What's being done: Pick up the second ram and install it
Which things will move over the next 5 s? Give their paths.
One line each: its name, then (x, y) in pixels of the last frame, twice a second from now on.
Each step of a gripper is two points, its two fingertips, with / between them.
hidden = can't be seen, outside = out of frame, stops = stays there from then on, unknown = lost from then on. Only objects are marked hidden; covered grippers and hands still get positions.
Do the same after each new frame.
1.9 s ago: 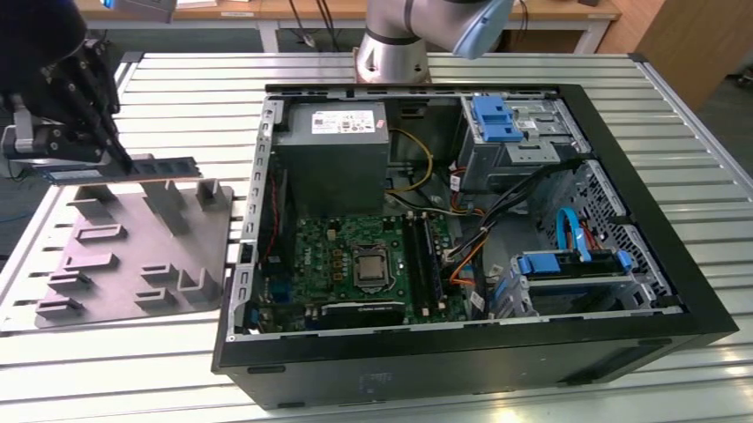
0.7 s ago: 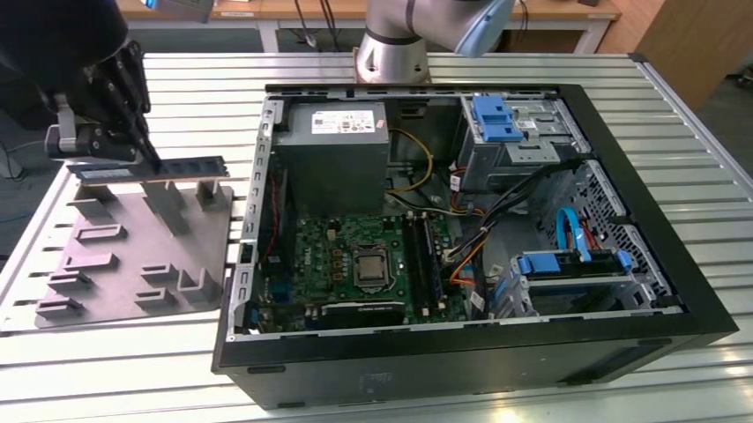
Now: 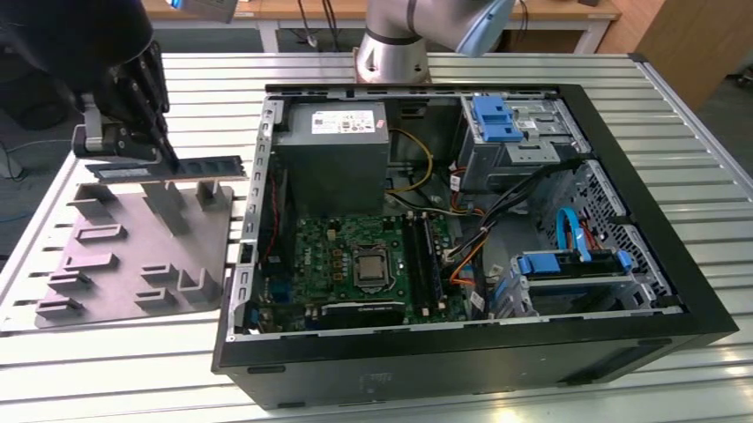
blue RAM stick: (166, 169) (179, 169) (191, 169) (202, 169) (212, 169) (222, 169) (231, 168) (241, 168) (251, 168) (260, 168) (269, 167)
gripper: (169, 181)/(169, 184) (182, 180)/(182, 183) (194, 179)/(193, 182) (205, 178)/(204, 181) (215, 178)/(214, 181) (224, 177)/(224, 180) (234, 176)/(234, 179) (244, 176)/(244, 179) (253, 175)/(253, 178) (262, 175)/(261, 178) (270, 174)/(270, 177)

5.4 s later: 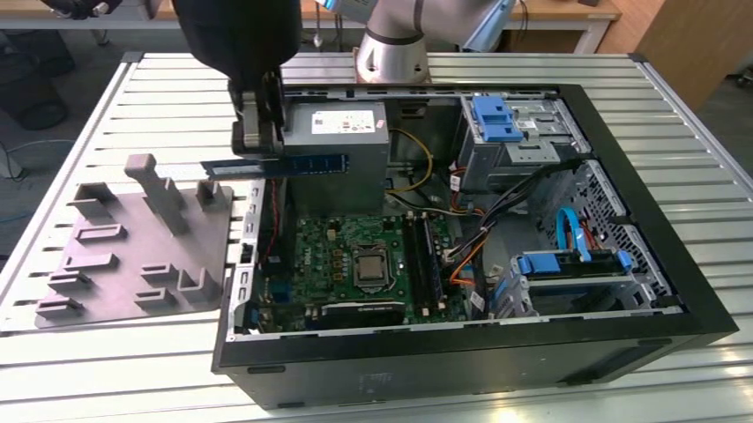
blue RAM stick: (275, 167) (283, 167) (295, 167) (310, 167) (326, 169) (339, 170) (351, 171) (362, 172) (374, 173) (383, 174) (392, 174)
gripper: (277, 174)/(276, 177) (285, 173)/(285, 176) (295, 173)/(295, 176) (310, 172)/(310, 176) (327, 173)/(327, 177) (341, 174)/(341, 177) (353, 175)/(353, 178) (365, 175)/(365, 178) (375, 176)/(375, 179) (385, 176)/(385, 179) (393, 176)/(394, 179)

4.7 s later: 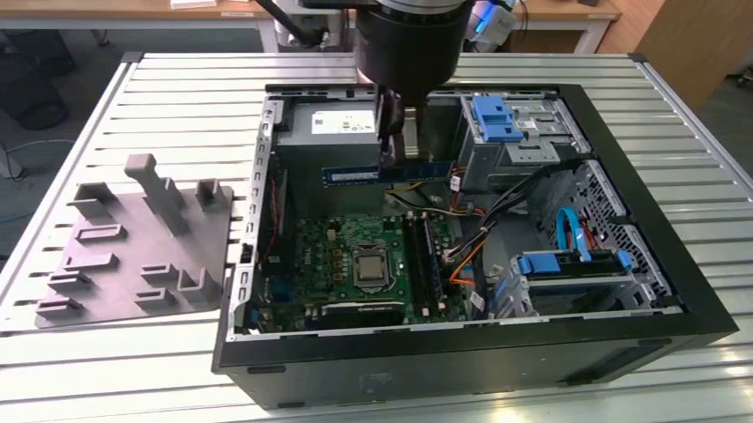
blue RAM stick: (387, 174) (396, 175) (404, 176) (413, 176) (418, 179) (424, 181) (429, 183) (432, 183) (435, 183) (435, 184) (433, 190)
gripper: (389, 176)/(389, 179) (397, 176)/(397, 179) (405, 177)/(405, 180) (414, 177)/(415, 180) (421, 179)/(421, 182) (425, 182)/(426, 185) (432, 183)/(433, 186) (436, 184)/(437, 187) (437, 184)/(437, 187) (437, 184)/(437, 187) (437, 190)/(438, 193)

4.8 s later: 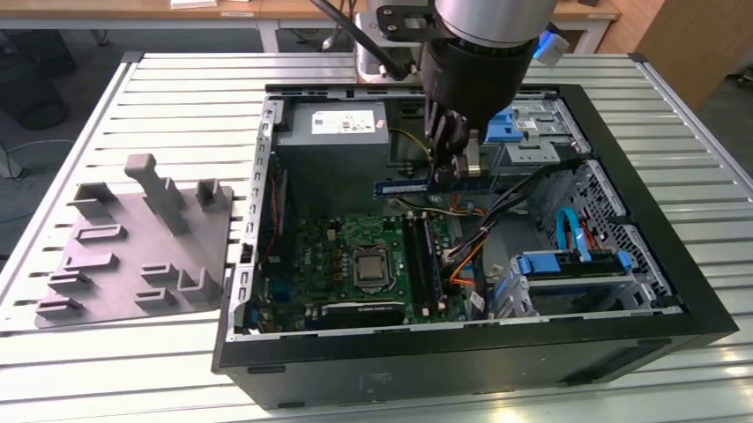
blue RAM stick: (435, 187) (430, 195) (425, 202) (419, 208) (417, 213) (413, 219) (408, 224) stops
gripper: (437, 186)/(438, 189) (436, 196)/(436, 199) (425, 202)/(426, 205) (420, 208)/(420, 211) (419, 213)/(419, 216) (417, 220)/(417, 222) (410, 225)/(410, 228) stops

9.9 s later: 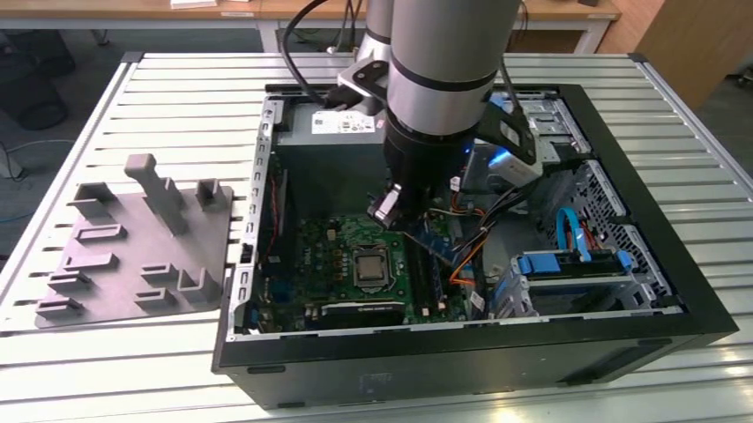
blue RAM stick: (411, 230) (411, 230) (412, 231) (413, 231) (414, 233) (414, 234) (415, 236) (416, 238) (417, 240) stops

